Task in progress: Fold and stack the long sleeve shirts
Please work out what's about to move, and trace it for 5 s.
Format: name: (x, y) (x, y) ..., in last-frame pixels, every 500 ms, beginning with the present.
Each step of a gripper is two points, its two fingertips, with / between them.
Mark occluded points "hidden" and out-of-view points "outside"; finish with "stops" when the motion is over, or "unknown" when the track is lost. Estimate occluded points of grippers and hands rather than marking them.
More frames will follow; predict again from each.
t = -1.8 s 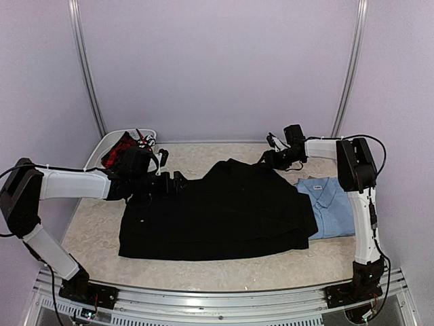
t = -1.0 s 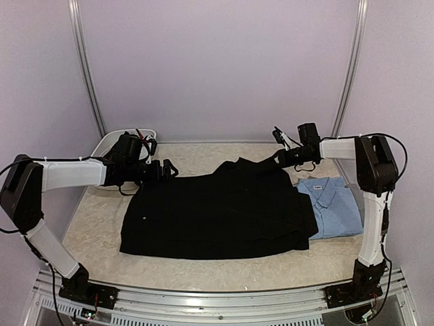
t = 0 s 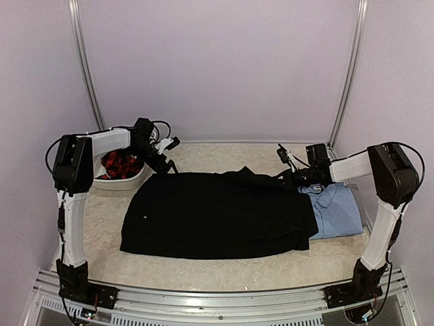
robot's left gripper: (167, 166)/(178, 175) (173, 165)/(178, 177) (175, 176)/(177, 185) (175, 180)/(176, 183) (174, 178)/(174, 179) (178, 184)/(179, 185) (175, 192)/(176, 194) (171, 196)/(174, 202) (170, 194)/(175, 204) (167, 183)/(179, 202) (169, 161)/(189, 171)
robot's right gripper: (270, 182)/(270, 182) (270, 186)/(270, 186) (271, 192)/(271, 192) (271, 191)/(271, 191) (271, 192)/(271, 192) (273, 188)/(273, 188) (275, 189)/(275, 189) (277, 193)/(277, 193) (277, 196)/(277, 196) (277, 195)/(277, 195) (271, 189)/(282, 186)

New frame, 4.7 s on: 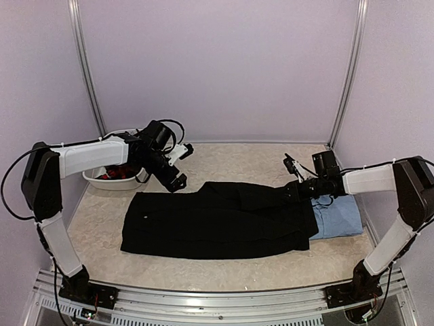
black long sleeve shirt: (220, 222) (220, 222) (220, 222) (221, 222) (222, 219) (224, 215) (225, 214) (225, 215) (223, 217) (222, 218) (221, 220)
robot's left gripper: (169, 169)/(185, 186) (166, 164)/(188, 170) (155, 166)/(178, 166) (149, 161)/(172, 161) (147, 163)/(170, 161) (136, 164)/(155, 158) (158, 175)/(179, 172) (183, 179)/(197, 173) (219, 189)/(227, 176) (228, 190)/(233, 173) (230, 191)/(233, 175)
robot's right gripper: (277, 195)/(280, 194) (258, 173)/(271, 168) (214, 183)/(227, 175) (210, 189)/(221, 181) (221, 184)/(222, 184) (224, 173)/(224, 173) (230, 148)/(231, 148) (246, 150)/(246, 150) (252, 164)/(252, 164) (252, 170)/(252, 170) (250, 181)/(250, 181)

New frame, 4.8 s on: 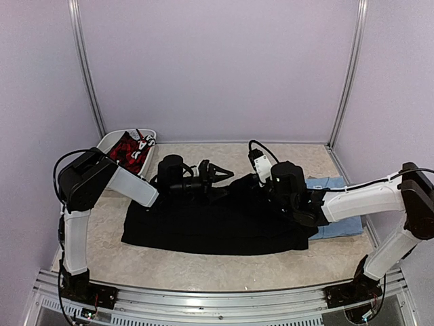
robot's left gripper: (229, 192)/(233, 175) (231, 196)/(234, 181) (231, 198)/(232, 190) (231, 196)/(231, 196) (234, 162)/(234, 162) (233, 127)/(233, 127) (228, 131)/(228, 131) (223, 140)/(223, 140) (206, 161)/(206, 161) (194, 170)/(194, 170) (191, 182)/(193, 182)
robot's right gripper: (250, 177)/(250, 177) (248, 189)/(248, 189) (246, 193)/(246, 193) (245, 197)/(245, 197) (235, 207)/(254, 194) (250, 181)/(272, 170) (267, 179)/(290, 173) (262, 189)/(285, 183) (262, 196)/(283, 190) (263, 196)/(284, 191) (261, 202)/(282, 196)

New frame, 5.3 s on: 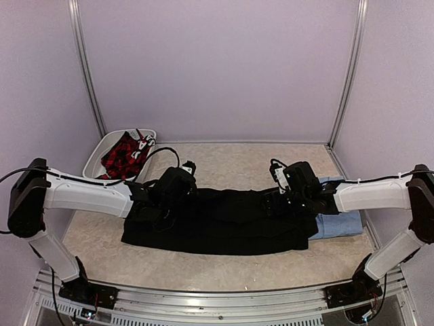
robot's left gripper: (192, 196)/(194, 197) (182, 212)/(205, 219) (164, 207)/(181, 197) (167, 222)/(170, 198) (180, 206)/(180, 181) (179, 197)/(186, 176) (172, 192)/(188, 181) (160, 192)/(178, 195) (166, 198)/(178, 205) (180, 201)/(180, 202) (173, 184)/(173, 184)
robot's right gripper: (261, 203)/(281, 196) (258, 200)/(279, 193) (249, 194)/(268, 187) (236, 197)/(254, 188) (237, 198)/(255, 189) (238, 199)/(256, 190) (238, 199)/(257, 189) (239, 202)/(257, 192) (237, 202)/(254, 193) (241, 209)/(258, 199) (240, 206)/(258, 196)

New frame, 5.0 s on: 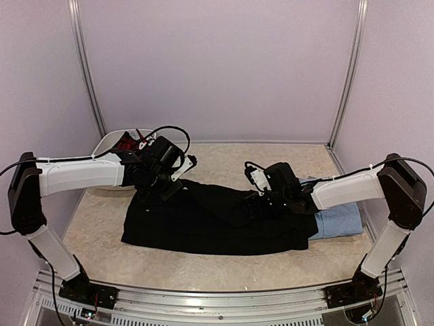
black long sleeve shirt: (218, 219) (218, 220) (218, 220) (218, 220) (218, 220) (218, 220) (218, 220) (218, 220) (218, 220) (217, 218) (213, 206)
robot's left gripper: (173, 184)/(173, 184) (157, 187)/(157, 187) (159, 186)/(161, 192) (140, 189)/(151, 214) (141, 194)/(156, 217) (138, 174)/(158, 181) (143, 194)/(162, 205) (138, 195)/(158, 212) (142, 181)/(166, 194) (168, 191)/(192, 200) (164, 190)/(188, 197)
robot's right gripper: (240, 206)/(258, 196) (241, 206)/(259, 195) (244, 204)/(262, 194) (246, 204)/(264, 194) (247, 201)/(265, 191) (245, 202)/(263, 192) (244, 203)/(262, 193) (245, 204)/(262, 195) (254, 205)/(273, 195) (263, 227)/(282, 217) (250, 204)/(267, 193)

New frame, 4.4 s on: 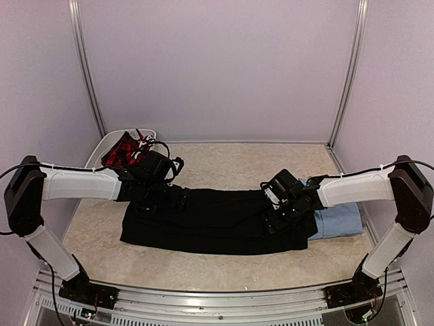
black long sleeve shirt: (218, 220) (214, 207) (219, 194) (221, 194) (231, 211) (226, 218) (224, 219) (219, 218) (219, 218) (232, 220) (236, 220)
robot's left gripper: (167, 190)/(191, 199) (166, 190)/(190, 197) (154, 202)/(178, 206) (164, 213)/(186, 216) (184, 253)/(207, 264) (191, 235)/(213, 246) (191, 210)/(214, 218) (188, 212)/(211, 218) (190, 235)/(211, 240) (211, 242)/(232, 249) (223, 236)/(243, 245)
robot's right gripper: (265, 226)/(283, 216) (249, 208)/(266, 197) (267, 183)/(283, 171) (268, 170)/(287, 159) (270, 174)/(290, 163) (254, 176)/(273, 169) (240, 175)/(259, 175) (226, 168)/(242, 169) (219, 169)/(235, 167) (236, 146)/(254, 143) (251, 172)/(269, 169)

